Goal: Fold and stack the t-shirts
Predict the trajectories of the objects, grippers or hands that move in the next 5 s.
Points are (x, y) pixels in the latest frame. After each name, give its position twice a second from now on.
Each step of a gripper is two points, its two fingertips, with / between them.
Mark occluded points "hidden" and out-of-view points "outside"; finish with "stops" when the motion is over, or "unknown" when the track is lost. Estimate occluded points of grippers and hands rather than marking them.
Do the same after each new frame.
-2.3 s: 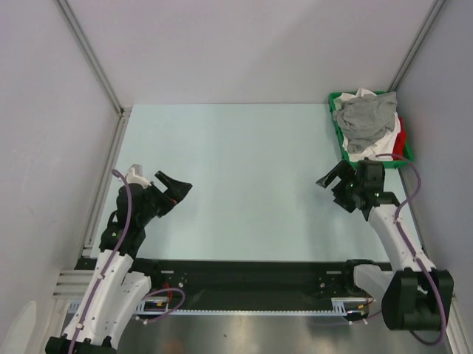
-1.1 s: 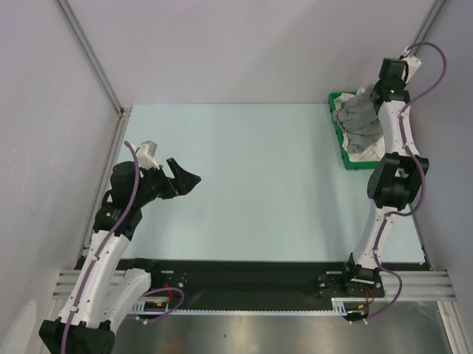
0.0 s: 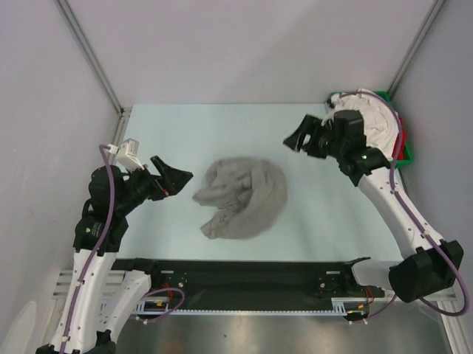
grey t-shirt: (244, 197) (243, 200) (243, 204) (242, 203) (241, 199) (235, 186) (229, 171) (219, 159) (213, 159) (243, 162) (251, 168)
robot's left gripper: (173, 178)/(191, 173) (196, 189)/(211, 182) (216, 178)/(226, 174) (222, 171)/(222, 171) (214, 152)/(214, 152) (215, 145)/(215, 145) (210, 135)/(210, 135) (143, 83)/(143, 83) (92, 50)/(92, 50) (183, 61)/(183, 61) (178, 109)/(193, 105)
robot's right gripper: (285, 141)/(301, 146) (264, 202)/(275, 202) (256, 215)/(269, 214) (261, 215)/(271, 215) (253, 211)/(268, 210) (254, 226)/(266, 225) (261, 210)/(261, 210) (285, 161)/(285, 161) (295, 111)/(295, 111) (293, 103)/(294, 103) (294, 143)/(312, 147)

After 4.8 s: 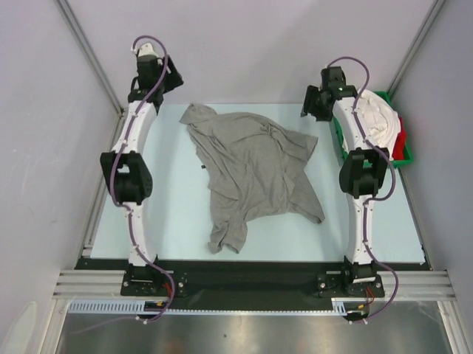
grey t-shirt: (251, 168) (251, 168) (251, 168) (251, 168) (251, 168) (246, 169) (228, 174) (222, 176) (222, 176) (224, 175) (228, 174)
robot's left gripper: (165, 84)/(181, 77) (221, 163)/(231, 163) (204, 180)/(218, 176) (208, 190)/(214, 187) (207, 184)/(208, 184) (183, 168)/(183, 168) (123, 172)/(127, 170) (170, 170)/(184, 166) (190, 185)/(202, 182) (186, 186)/(198, 182) (185, 180)/(196, 176)
robot's right gripper: (301, 117)/(315, 120) (287, 186)/(306, 188) (301, 202)/(321, 206) (303, 204)/(322, 209) (303, 209)/(322, 216) (306, 210)/(323, 215) (312, 208)/(316, 209) (280, 187)/(295, 188) (268, 190)/(277, 193) (282, 186)/(282, 186) (316, 147)/(316, 147)

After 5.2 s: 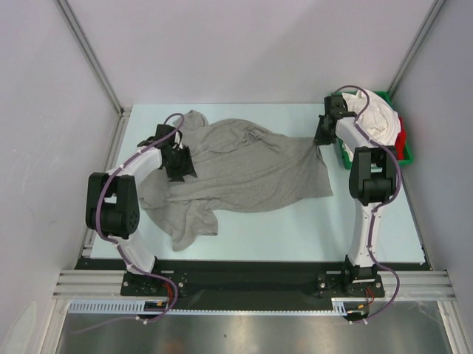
robot's left gripper: (184, 180)/(196, 176) (187, 180)/(198, 176) (189, 157)/(202, 153) (148, 189)/(162, 180) (157, 196)/(161, 193) (139, 179)/(158, 167) (132, 190)/(151, 177) (133, 192)/(152, 179) (153, 199)/(168, 190) (181, 218)/(192, 211) (188, 235)/(202, 225)
robot's right gripper: (319, 144)/(319, 144) (317, 142)/(333, 146) (294, 173)/(318, 175) (283, 181)/(304, 184) (284, 189)/(305, 193) (256, 191)/(275, 192) (204, 219)/(221, 223) (192, 215)/(202, 221) (227, 219)/(227, 219) (243, 207)/(245, 207) (243, 209)/(252, 209)

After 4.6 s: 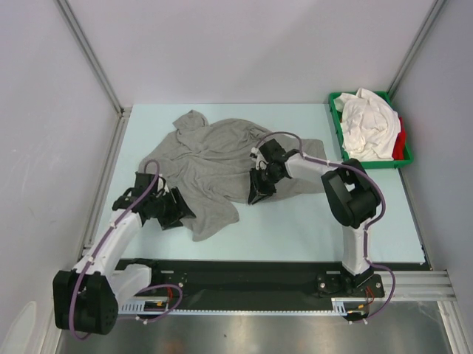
robot's left gripper: (183, 224)/(195, 216) (192, 234)/(203, 225) (200, 236)/(200, 236) (201, 220)/(216, 208) (175, 220)/(186, 210) (177, 221)/(184, 215) (179, 223)/(185, 218) (179, 224)/(186, 218) (179, 224)/(186, 218) (179, 224)/(188, 216) (181, 221)/(190, 213)
robot's right gripper: (249, 203)/(252, 203) (235, 216)/(246, 215) (235, 224)/(235, 224) (255, 203)/(260, 205) (227, 229)/(238, 225) (223, 234)/(229, 231) (230, 213)/(235, 210) (235, 214)/(239, 212) (237, 214)/(237, 214) (242, 206)/(242, 206) (256, 191)/(258, 191)

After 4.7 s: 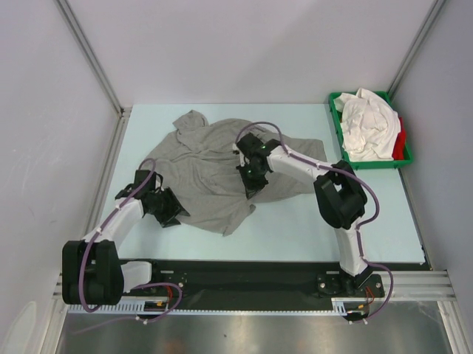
grey t-shirt: (230, 169) (230, 168) (231, 168) (231, 167) (232, 166) (234, 165) (240, 159) (240, 163) (241, 166) (245, 169) (244, 169)
robot's left gripper: (180, 222)/(188, 215) (181, 221)/(193, 211) (183, 222)/(195, 212) (184, 219)/(194, 210) (185, 209)/(185, 209) (179, 193)/(179, 193) (181, 157)/(181, 157) (174, 174)/(174, 174) (183, 163)/(183, 163) (188, 167)/(188, 167) (181, 167)/(181, 167)
robot's right gripper: (249, 197)/(249, 197) (259, 189)/(269, 186) (242, 222)/(255, 220) (238, 217)/(246, 219) (241, 217)/(249, 219) (245, 206)/(245, 206) (240, 200)/(240, 200) (241, 200)/(249, 201) (224, 209)/(235, 208) (218, 220)/(227, 221) (204, 210)/(213, 211)

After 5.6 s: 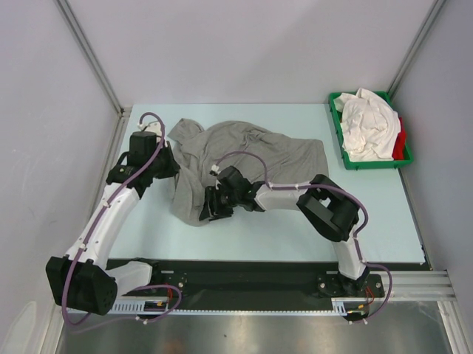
robot's left gripper: (178, 167)/(178, 167) (179, 167)/(179, 167) (179, 169)/(179, 169) (169, 174)/(169, 174) (172, 176)/(172, 176) (173, 176)/(173, 176) (168, 177)/(168, 177) (184, 191)/(184, 191) (190, 180)/(194, 179) (204, 196)/(215, 197) (222, 210)/(234, 212)
robot's right gripper: (201, 219)/(209, 219) (198, 220)/(206, 219) (203, 218)/(203, 218) (215, 226)/(215, 226) (207, 224)/(214, 222) (201, 224)/(212, 219) (207, 229)/(207, 229) (232, 232)/(232, 232) (250, 194)/(250, 194) (262, 196)/(268, 196) (259, 189)/(269, 189)

